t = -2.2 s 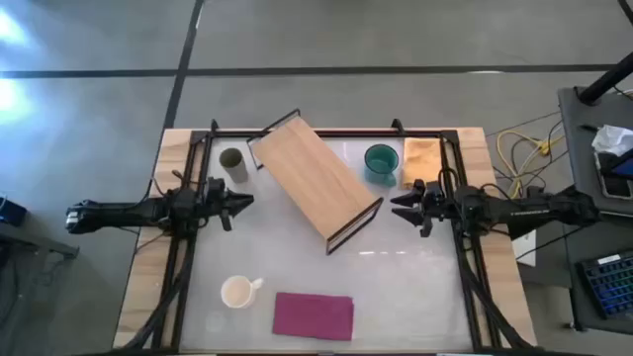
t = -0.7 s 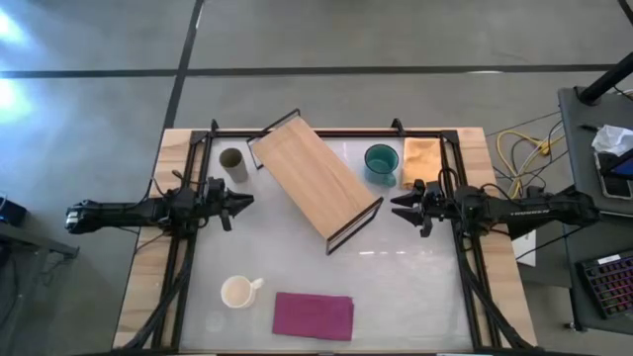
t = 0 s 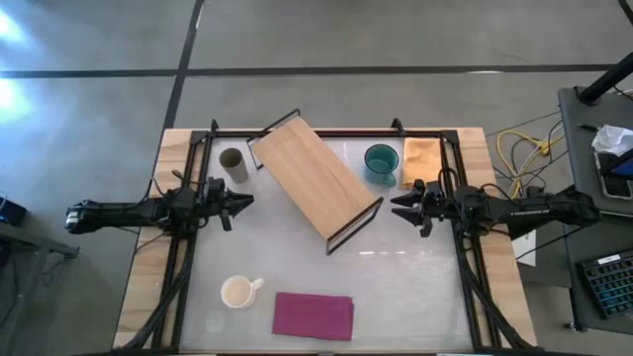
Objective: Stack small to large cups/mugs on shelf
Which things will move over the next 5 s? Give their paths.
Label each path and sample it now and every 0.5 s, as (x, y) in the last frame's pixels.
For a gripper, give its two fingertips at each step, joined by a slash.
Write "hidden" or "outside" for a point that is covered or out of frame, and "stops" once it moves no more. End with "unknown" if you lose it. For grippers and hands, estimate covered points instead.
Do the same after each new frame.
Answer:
robot's left gripper: (254, 199)/(255, 201) (254, 199)/(255, 201) (250, 184)/(250, 184) (251, 187)/(250, 189) (260, 213)/(260, 216) (238, 255)/(237, 258) (236, 272)/(236, 281) (236, 275)/(237, 285) (230, 279)/(235, 287) (222, 286)/(230, 291) (229, 284)/(229, 284)

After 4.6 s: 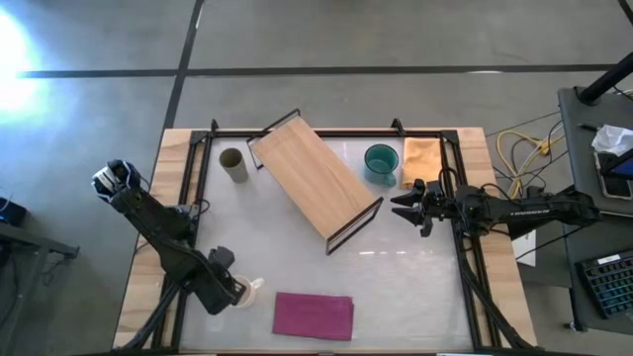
white mug: (239, 292) (242, 287) (258, 230) (270, 197) (281, 163) (288, 142) stops
robot's left gripper: (222, 286)/(230, 290) (231, 283)/(231, 283) (243, 226)/(243, 226) (265, 152)/(265, 152) (279, 137)/(279, 137) (272, 135)/(272, 135) (274, 133)/(276, 134) (273, 132)/(278, 134) (274, 131)/(275, 131) (275, 131)/(275, 131) (272, 126)/(276, 129)

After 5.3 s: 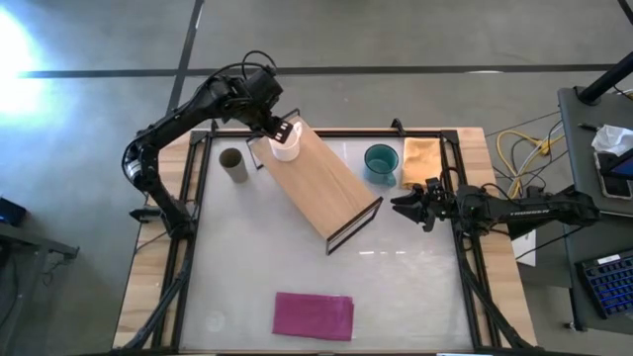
robot's left gripper: (269, 124)/(278, 129) (283, 110)/(287, 111) (293, 118)/(293, 118) (298, 124)/(298, 124) (302, 103)/(303, 104) (301, 145)/(305, 152) (302, 166)/(305, 174) (294, 168)/(298, 176) (272, 166)/(277, 175) (240, 168)/(246, 174) (234, 168)/(239, 174)
robot's right gripper: (392, 207)/(390, 201) (392, 207)/(390, 201) (392, 207)/(390, 201) (392, 207)/(390, 201) (416, 174)/(412, 167) (431, 160)/(425, 153) (389, 157)/(395, 152) (401, 158)/(412, 156) (388, 155)/(398, 153) (381, 150)/(390, 145) (388, 152)/(398, 147)

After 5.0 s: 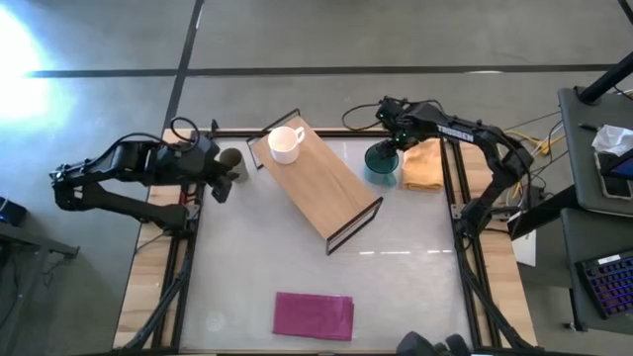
teal mug: (381, 165) (381, 165) (381, 165) (381, 165) (384, 168) (385, 162) (360, 160) (335, 158) (319, 169) (314, 168) (312, 167)
robot's left gripper: (234, 168)/(239, 174) (234, 166)/(240, 172) (232, 167)/(238, 174) (230, 166)/(235, 173) (228, 166)/(233, 173) (230, 167)/(235, 174) (240, 171)/(245, 178) (252, 172)/(257, 178) (263, 172)/(267, 177) stops
robot's right gripper: (388, 152)/(398, 147) (395, 163)/(406, 166) (386, 163)/(395, 169) (390, 167)/(397, 172) (393, 171)/(394, 172) (395, 160)/(395, 160) (383, 128)/(383, 128) (339, 137)/(340, 136) (322, 157)/(322, 156) (316, 154)/(316, 153) (315, 155)/(316, 154)

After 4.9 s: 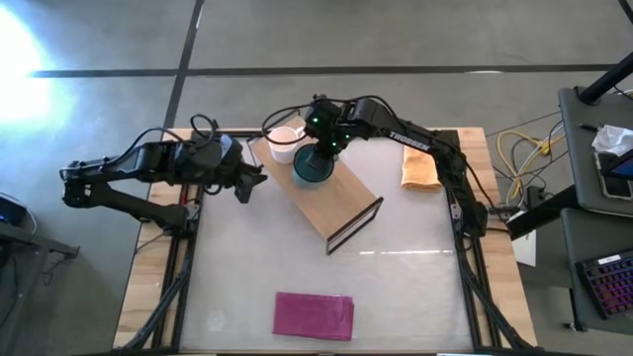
robot's left gripper: (263, 171)/(267, 176) (262, 170)/(267, 175) (259, 168)/(264, 173) (258, 164)/(263, 170) (268, 162)/(275, 167) (232, 155)/(240, 160) (210, 144)/(218, 147) (218, 149)/(225, 153) (220, 158)/(227, 162) (225, 159)/(226, 159) (220, 169)/(220, 169)
robot's right gripper: (316, 155)/(316, 154) (314, 159)/(315, 157) (313, 161)/(318, 154) (317, 147)/(324, 139) (314, 132)/(319, 128) (328, 139)/(334, 133) (353, 126)/(363, 116) (375, 120)/(388, 111) (383, 138)/(395, 130) (380, 140)/(392, 132) (393, 144)/(403, 136)

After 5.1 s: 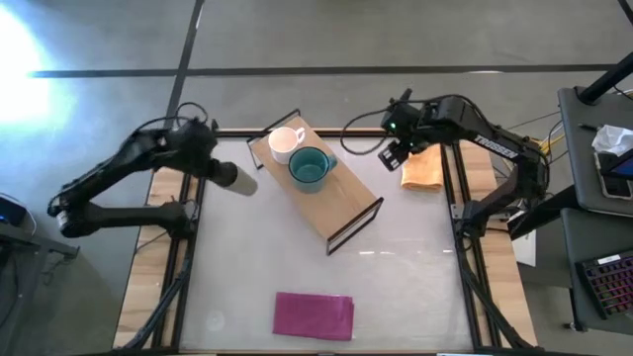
tall grey cup: (235, 179) (280, 210) (308, 200) (327, 202) (330, 199) stops
robot's left gripper: (223, 170)/(223, 170) (267, 194)/(267, 194) (313, 183)/(313, 183) (323, 187)/(323, 187) (323, 184)/(323, 184) (328, 182)/(331, 186) (327, 183)/(329, 187) (326, 176)/(329, 180) (303, 163)/(304, 168) (279, 181)/(278, 187) (235, 177)/(235, 182)
robot's right gripper: (394, 151)/(403, 143) (394, 172)/(400, 167) (383, 180)/(383, 180) (360, 193)/(360, 193) (353, 201)/(353, 201) (351, 203)/(351, 203) (348, 202)/(348, 202) (351, 197)/(351, 197) (393, 158)/(393, 158) (414, 194)/(414, 194) (451, 185)/(451, 185)

